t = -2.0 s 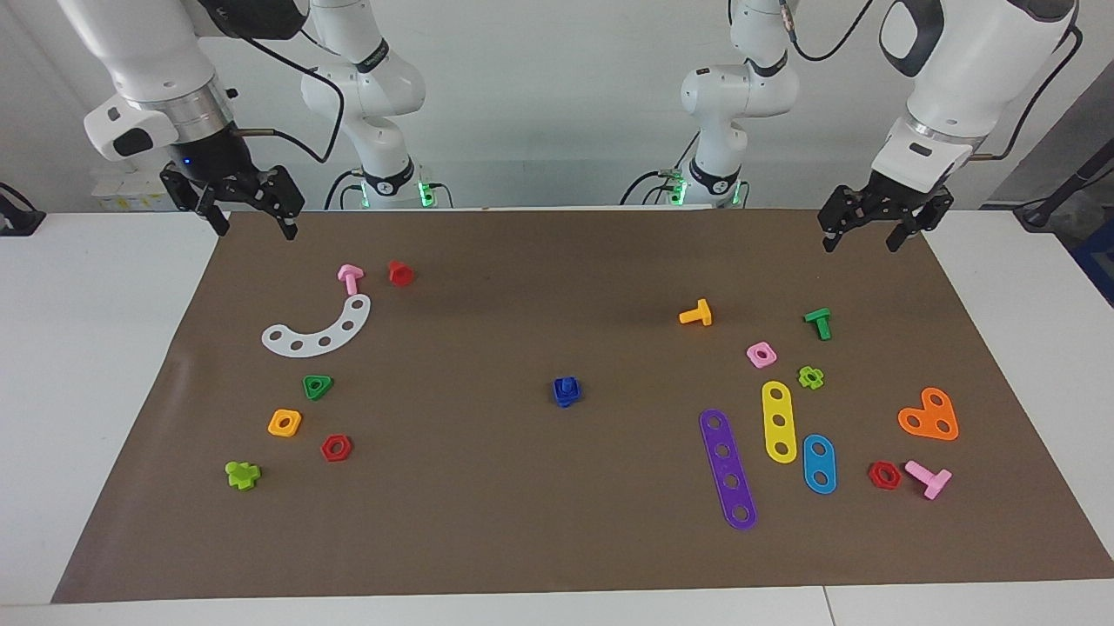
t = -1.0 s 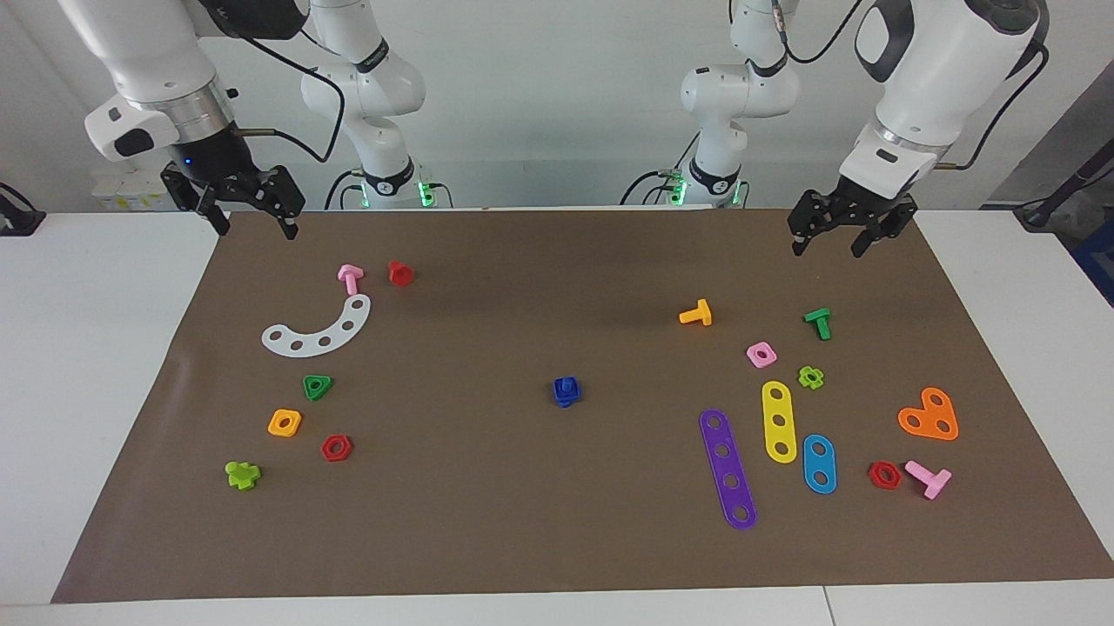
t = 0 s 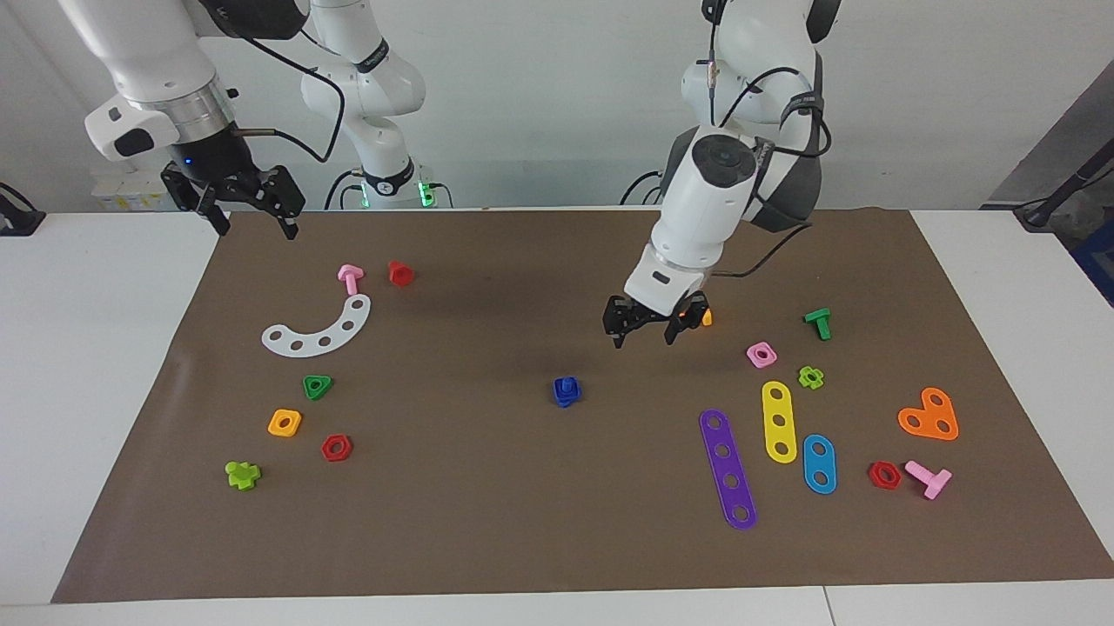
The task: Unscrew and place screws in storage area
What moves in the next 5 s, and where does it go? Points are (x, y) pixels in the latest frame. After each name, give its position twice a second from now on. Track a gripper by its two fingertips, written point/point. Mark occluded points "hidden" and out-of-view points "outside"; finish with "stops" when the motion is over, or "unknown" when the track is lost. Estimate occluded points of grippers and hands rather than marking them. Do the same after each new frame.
blue square nut: (566, 389) (566, 389) (566, 389) (566, 389) (566, 389) (566, 389) (566, 389) (569, 387) (572, 385) (614, 399) (673, 411)
robot's left gripper: (621, 344)/(667, 340) (571, 381)/(617, 377) (559, 392)/(602, 389) (551, 390)/(592, 388) (548, 390)/(586, 388) (551, 390)/(584, 389) (553, 389)/(582, 388) (557, 386)/(581, 385) (561, 384)/(585, 382) (597, 395)/(622, 390) (680, 409)/(706, 407)
robot's right gripper: (226, 230)/(290, 234) (226, 230)/(290, 234) (226, 230)/(290, 234) (226, 230)/(290, 234) (226, 230)/(290, 234) (225, 230)/(289, 234) (225, 230)/(289, 234) (225, 230)/(289, 234) (225, 230)/(289, 234) (226, 230)/(289, 234) (267, 243)/(329, 246)

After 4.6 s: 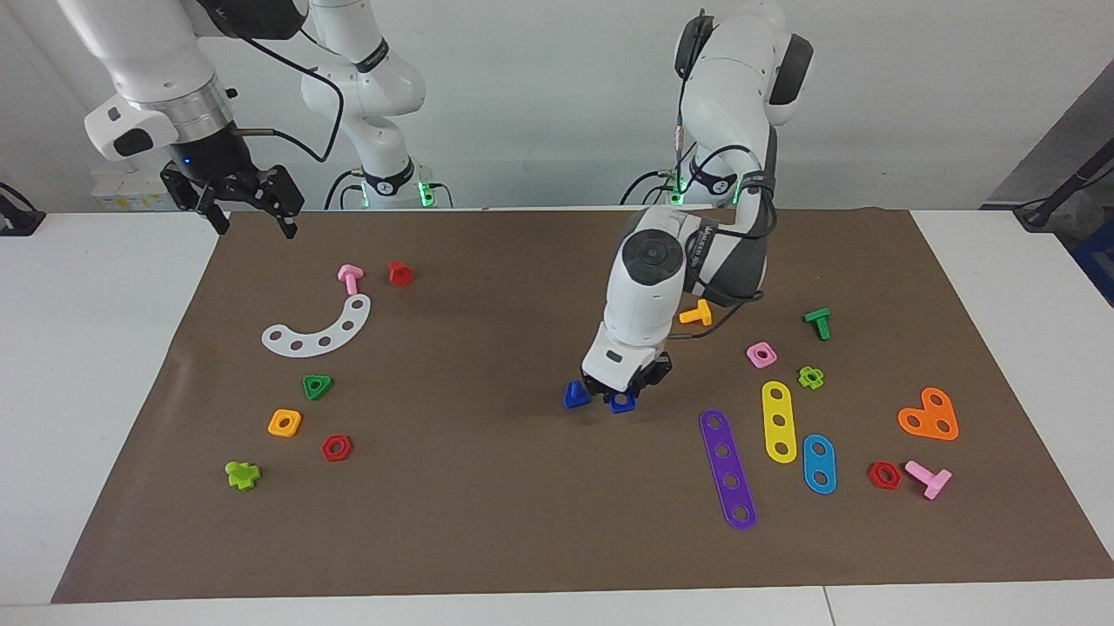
blue square nut: (621, 402) (682, 413) (721, 388) stops
blue triangle-head screw: (576, 395) (576, 395) (576, 395) (576, 395) (576, 395) (576, 395) (576, 395) (575, 395) (520, 396) (413, 383) (361, 380)
robot's left gripper: (607, 398)/(633, 394) (689, 406)/(715, 405) (713, 377)/(739, 380) (718, 369)/(768, 374) (786, 322)/(842, 323) (812, 275)/(868, 274) (814, 253)/(872, 251) stops
robot's right gripper: (226, 230)/(289, 234) (292, 253)/(355, 256) (483, 339)/(538, 339) (545, 384)/(595, 381) (552, 400)/(594, 397) (560, 396)/(585, 394) (563, 396)/(583, 395) (566, 396)/(579, 395) (542, 398)/(552, 398) (393, 384)/(404, 383) (352, 378)/(363, 378)

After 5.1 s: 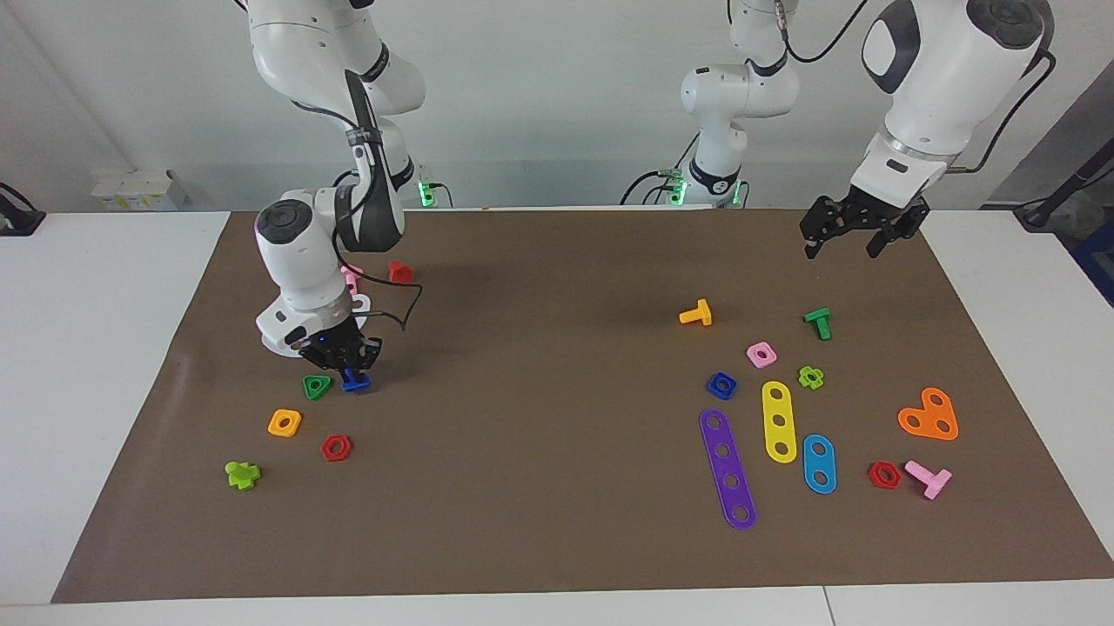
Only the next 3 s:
robot's right gripper: (348, 379)/(359, 379) (338, 383)/(365, 383) (284, 343)/(340, 348) (231, 241)/(291, 250) (219, 212)/(282, 220) stops

